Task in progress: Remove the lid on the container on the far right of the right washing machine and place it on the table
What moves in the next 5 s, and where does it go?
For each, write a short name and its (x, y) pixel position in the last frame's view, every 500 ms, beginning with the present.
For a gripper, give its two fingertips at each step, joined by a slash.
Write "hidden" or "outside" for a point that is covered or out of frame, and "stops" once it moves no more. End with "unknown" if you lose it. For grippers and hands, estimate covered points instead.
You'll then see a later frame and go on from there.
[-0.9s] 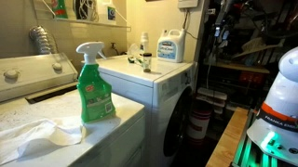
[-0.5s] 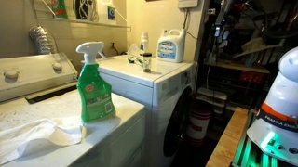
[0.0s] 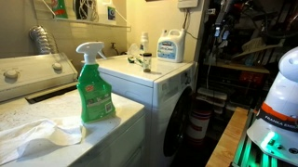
gripper: (223, 40)/(216, 37) (223, 39)/(216, 37) (207, 24)/(199, 23) (203, 19)/(194, 19) (202, 21)/(193, 21) (199, 22)/(189, 22) (193, 26)/(184, 26) (191, 29)/(182, 28) (189, 30)/(181, 29) (187, 30)/(180, 29) (184, 31)/(181, 30)

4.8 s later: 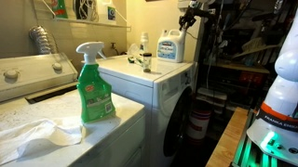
gripper: (185, 30)/(180, 30) (184, 31)/(181, 30) (184, 24)/(180, 24) (180, 21)/(176, 21) (172, 30)/(169, 30) (170, 34)/(167, 34) (168, 38)/(165, 38) (164, 55)/(161, 56) (163, 62)/(160, 63) (165, 62)/(160, 63) (167, 58)/(160, 59)

